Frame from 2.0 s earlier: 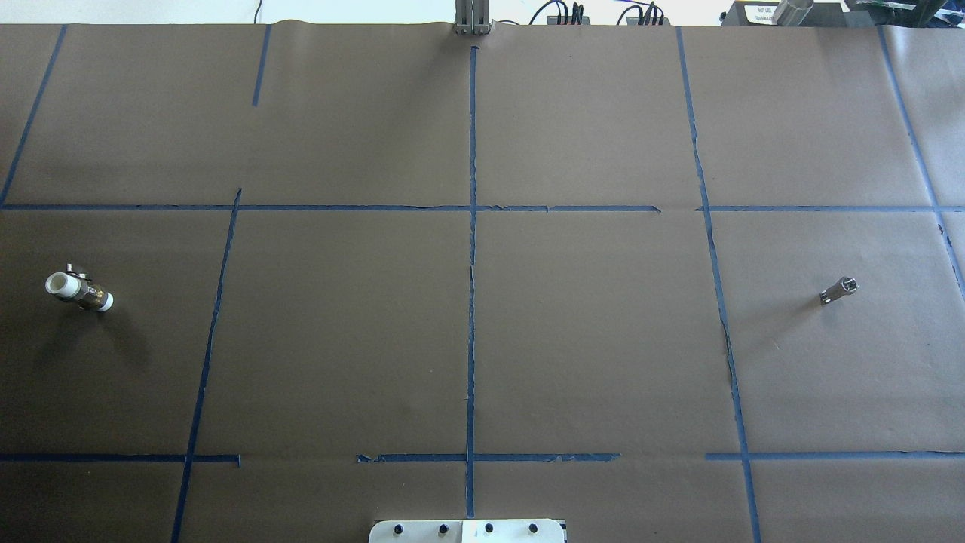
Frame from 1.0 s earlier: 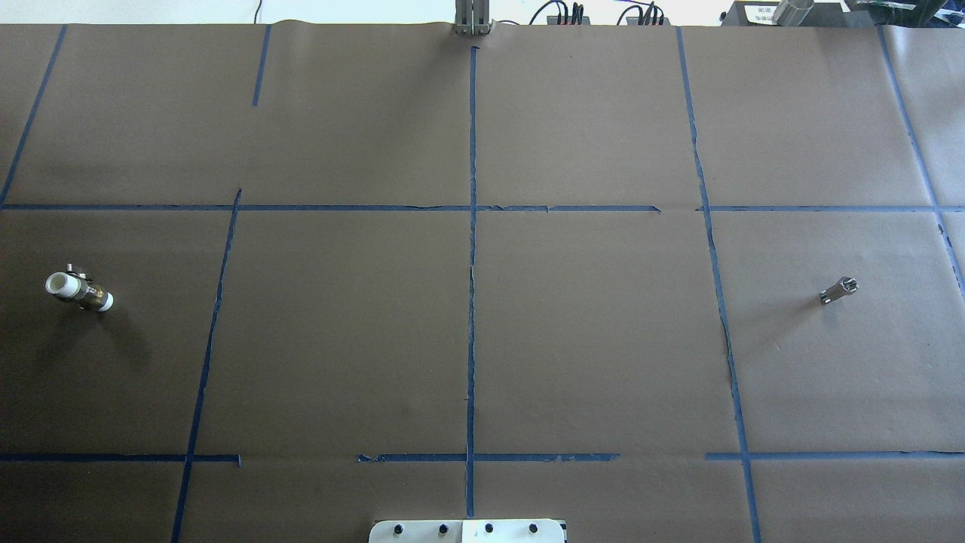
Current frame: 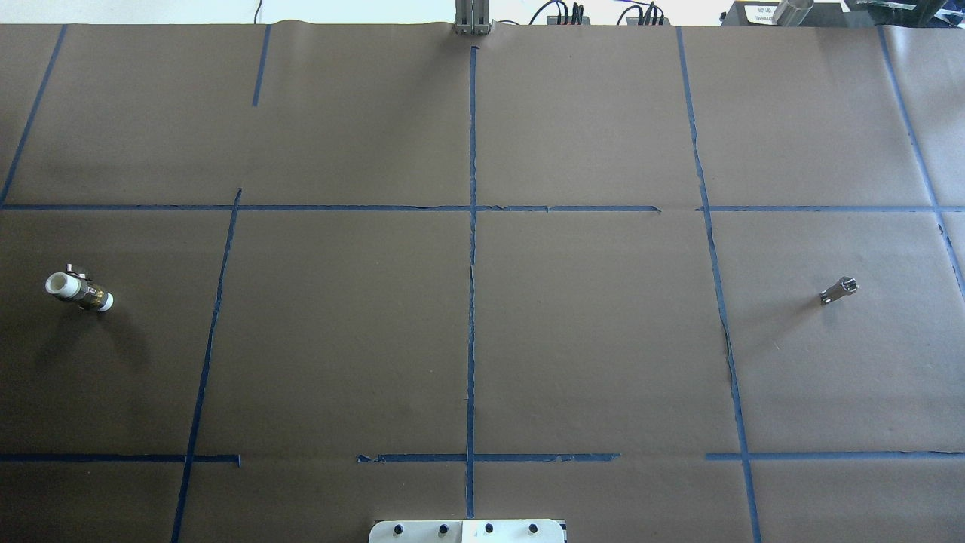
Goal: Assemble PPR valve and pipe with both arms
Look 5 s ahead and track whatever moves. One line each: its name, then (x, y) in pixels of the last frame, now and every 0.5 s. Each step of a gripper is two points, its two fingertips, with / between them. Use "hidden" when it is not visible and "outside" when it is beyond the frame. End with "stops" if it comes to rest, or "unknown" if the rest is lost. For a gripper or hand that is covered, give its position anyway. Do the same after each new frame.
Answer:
white and brass PPR valve: (80, 291) (80, 291) (80, 291) (80, 291) (80, 291) (80, 291) (84, 288) (95, 280) (152, 250) (301, 247) (419, 263)
robot's left gripper: outside outside/(52, 260) (18, 276)/(77, 280) (27, 280)/(85, 285) (40, 283)/(82, 286) (43, 286)/(86, 290) (53, 286)/(84, 289) (67, 277)/(95, 280) (131, 234)/(162, 233) (293, 243)/(324, 236) (418, 259)/(446, 248)

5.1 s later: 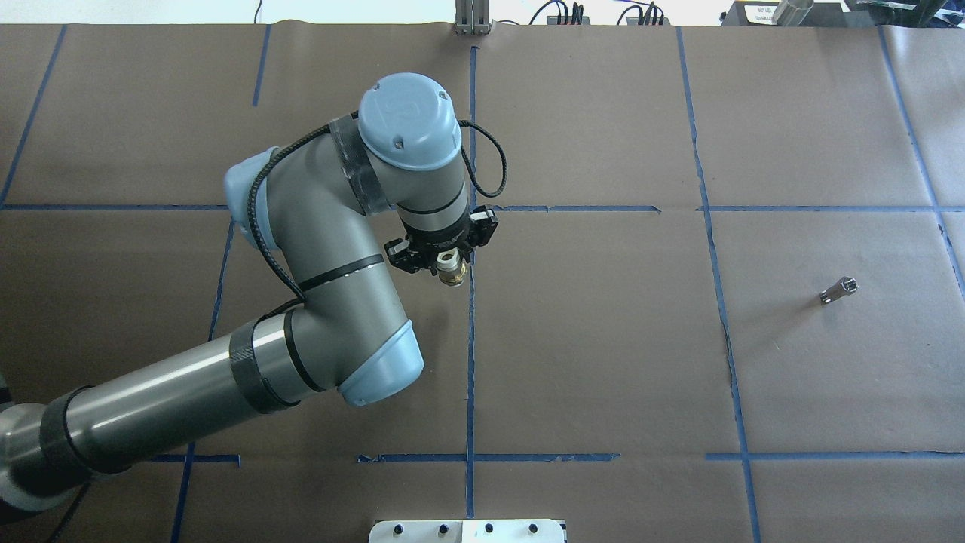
white and brass PPR valve: (451, 267) (460, 285) (465, 297) stops
robot's left gripper: (432, 267)/(461, 256) (449, 297)/(476, 287) (451, 300)/(478, 290) (452, 301)/(479, 291) (451, 302)/(482, 290) (442, 303)/(494, 286) (406, 293)/(466, 284) (264, 258)/(326, 266) (41, 205)/(101, 226) outside outside
robot's right gripper: outside outside outside outside outside outside outside outside outside outside (899, 213)/(953, 210)

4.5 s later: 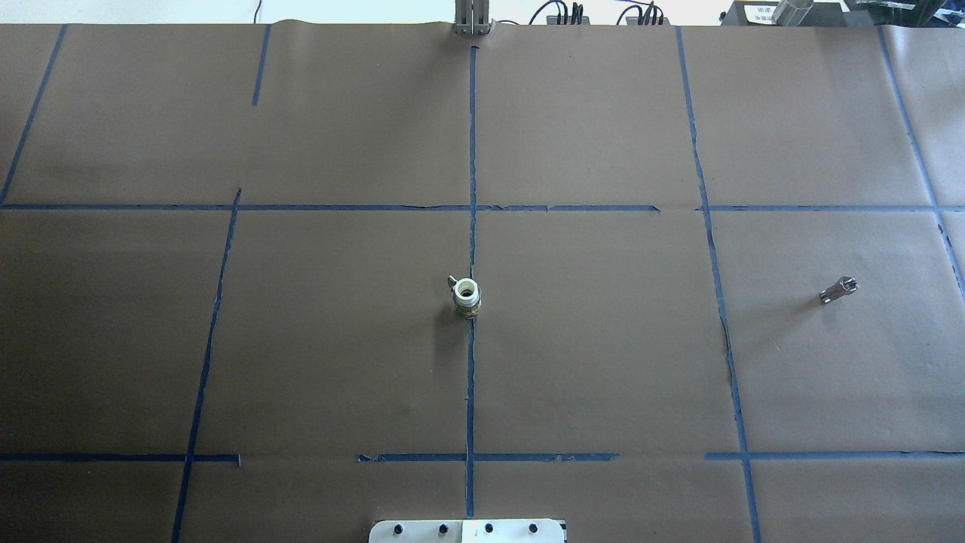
small metal pipe fitting: (838, 290) (838, 290) (838, 290) (838, 290) (838, 290) (838, 290) (838, 289) (824, 277) (777, 253) (690, 223) (602, 234)
robot's right gripper: outside (903, 211)/(956, 208) (844, 253)/(896, 250) (825, 283)/(876, 276) (819, 291)/(867, 283) (818, 289)/(863, 283) (830, 291)/(848, 288) (828, 289)/(843, 287) (778, 251)/(793, 249) (667, 220)/(685, 221) (573, 227)/(592, 232)

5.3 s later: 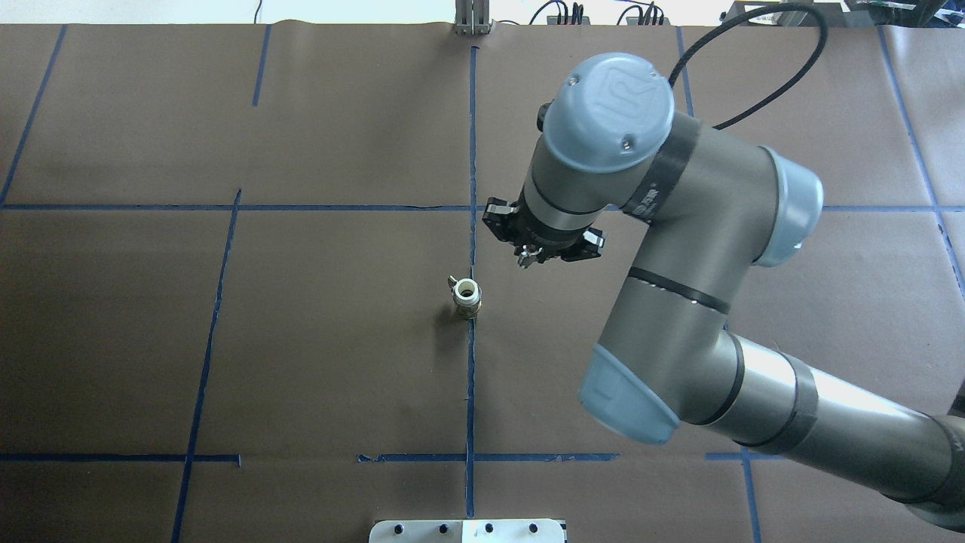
small metal pipe fitting: (526, 255) (487, 267) (461, 277) (461, 281) (463, 282) stops
robot's right gripper: (522, 249)/(541, 254) (460, 266)/(479, 272) (446, 270)/(464, 276) (448, 273)/(466, 279) (452, 272)/(469, 278) (454, 275)/(472, 280) (457, 280)/(474, 285) (457, 286)/(475, 291) (460, 287)/(477, 293) (449, 282)/(491, 294) (439, 272)/(499, 289)

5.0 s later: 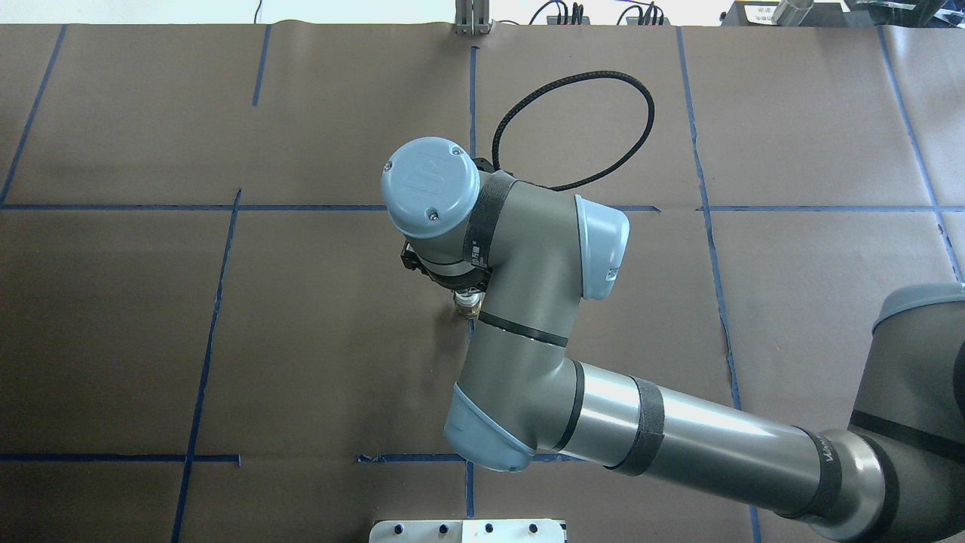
robot's right gripper: (439, 274)/(499, 290) (482, 217)/(546, 225) (626, 156)/(687, 151) (830, 140)/(887, 123) outside outside outside stops

